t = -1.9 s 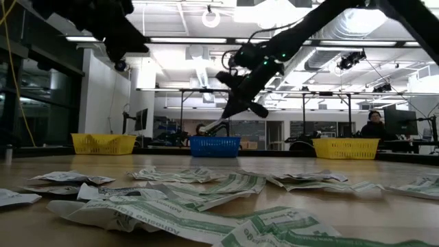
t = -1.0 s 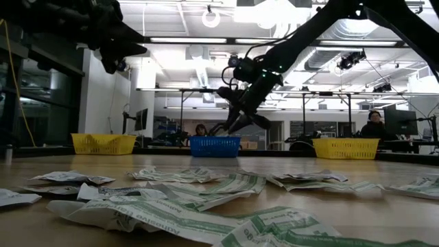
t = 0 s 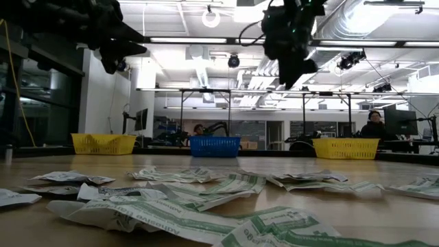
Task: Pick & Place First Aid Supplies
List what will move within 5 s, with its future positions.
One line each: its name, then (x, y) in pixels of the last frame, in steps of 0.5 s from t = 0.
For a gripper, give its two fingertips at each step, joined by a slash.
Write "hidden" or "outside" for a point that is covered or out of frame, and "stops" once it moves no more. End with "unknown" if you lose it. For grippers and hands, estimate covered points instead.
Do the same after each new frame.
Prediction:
small white wipe packet: (322, 176) (322, 176) (322, 176) (322, 176) (322, 176) (322, 176) (322, 175) (319, 173) (319, 172) (327, 172) (325, 166)
robot's left gripper: (146, 38)/(144, 27) (145, 39)/(144, 27) (148, 39)/(146, 24) (184, 47)/(182, 28) (258, 75)/(258, 74) (302, 87)/(302, 87) (307, 114)/(307, 114) (303, 150)/(303, 150) (301, 170)/(301, 170) (297, 178)/(297, 178) (297, 179)/(297, 179)
robot's right gripper: (282, 85)/(287, 90) (301, 83)/(306, 89) (330, 96)/(338, 108) (339, 105)/(348, 120) (339, 108)/(349, 122) (343, 129)/(355, 143) (333, 142)/(346, 158) (345, 148)/(358, 164) (345, 144)/(358, 161) (328, 168)/(342, 185) (328, 176)/(333, 182)

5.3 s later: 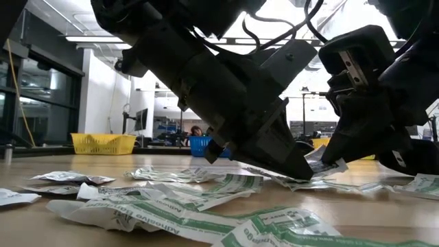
small white wipe packet: (324, 163) (305, 119) (287, 74) (267, 35) (249, 16) (237, 14) (226, 19) (226, 21) (215, 36) (158, 85) (120, 109)
robot's left gripper: (297, 174)/(298, 174) (250, 86)/(252, 84) (224, 42)/(226, 40) (225, 33)/(229, 15) (225, 15)/outside (225, 6)/outside (225, 12)/outside (224, 7)/(224, 7) (217, 18)/(217, 18) (161, 75)/(161, 75) (117, 96)/(117, 96)
robot's right gripper: (330, 180)/(330, 180) (325, 154)/(325, 154) (297, 74)/(297, 74) (266, 31)/(266, 31) (255, 17)/(255, 17) (239, 20)/(239, 20) (231, 21)/(231, 21) (231, 21)/(231, 21) (235, 14)/(241, 25) (253, 20)/(261, 29) (256, 26)/(264, 35)

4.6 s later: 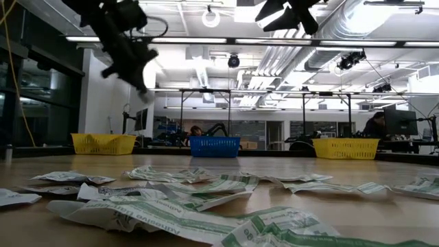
small white wipe packet: (145, 96) (114, 113) (123, 127) (114, 129) (109, 130) hidden hidden hidden hidden hidden hidden
robot's left gripper: (147, 84)/(147, 84) (115, 101)/(115, 101) (123, 116)/(123, 116) (114, 121)/(114, 121) (107, 121)/(111, 122) (107, 116)/(115, 117) (129, 101)/(135, 100) (152, 80)/(157, 76) (172, 60)/(176, 53) (169, 66)/(174, 57) (176, 67)/(181, 57)
robot's right gripper: (254, 22)/(262, 30) (256, 27)/(264, 35) (258, 33)/(267, 42) (259, 34)/(267, 42) (260, 37)/(268, 45) (266, 46)/(274, 54) (270, 55)/(278, 64) (291, 72)/(300, 84) (358, 105)/(366, 119) (427, 111)/(426, 133) outside

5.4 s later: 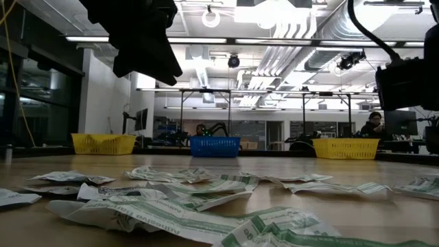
green and white wrapped bandage: (420, 187) (420, 188) (421, 189) (421, 190) (398, 167) (343, 107) (288, 47) (264, 3) hidden hidden hidden
robot's left gripper: (177, 68)/(182, 58) (176, 68)/(181, 58) (174, 69)/(179, 60) (172, 71)/(177, 62) (172, 71)/(176, 62) (176, 66)/(181, 56) (223, 11)/outside outside outside outside outside
robot's right gripper: outside outside outside outside (428, 189)/(428, 189) (394, 122)/(394, 122) (309, 38)/(309, 38) outside outside outside outside

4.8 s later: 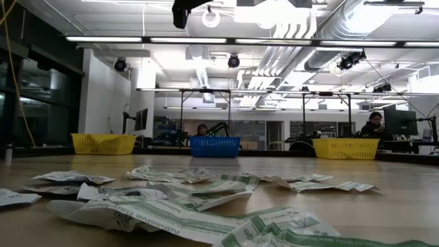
green and white wrapped bandage: hidden hidden hidden (238, 25) (221, 83) (219, 116) (216, 124) (213, 129) hidden hidden hidden
robot's left gripper: outside outside outside (232, 8)/(232, 8) (208, 83)/(208, 83) (214, 108)/(214, 108) (212, 115)/(212, 115) (209, 118)/(212, 113) (194, 120)/(201, 114) (199, 100)/(205, 94) (205, 70)/(211, 62)
robot's right gripper: outside outside outside outside outside outside/(300, 8) (292, 7)/(302, 14) (291, 7)/(299, 15) (289, 10)/(297, 20) (302, 45)/(309, 58) (345, 76)/(355, 97)

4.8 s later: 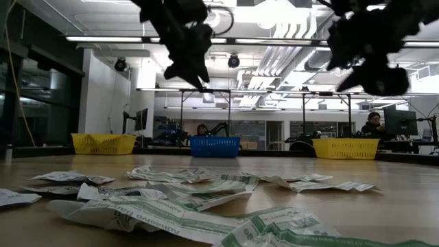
green and white wrapped bandage: hidden hidden hidden hidden hidden hidden hidden (289, 49) (269, 70) (244, 96) (218, 122)
robot's left gripper: (202, 80)/(208, 73) (209, 56)/(215, 47) (199, 35)/(206, 23) (165, 6)/outside outside outside outside outside (111, 15)/(110, 1) (124, 15)/(126, 4) (122, 20)/(126, 10)
robot's right gripper: (328, 69)/(337, 88) (388, 64)/(397, 90) outside outside outside outside outside (351, 37)/(351, 37) (251, 72)/(251, 72) (232, 112)/(232, 112) (225, 124)/(225, 124)

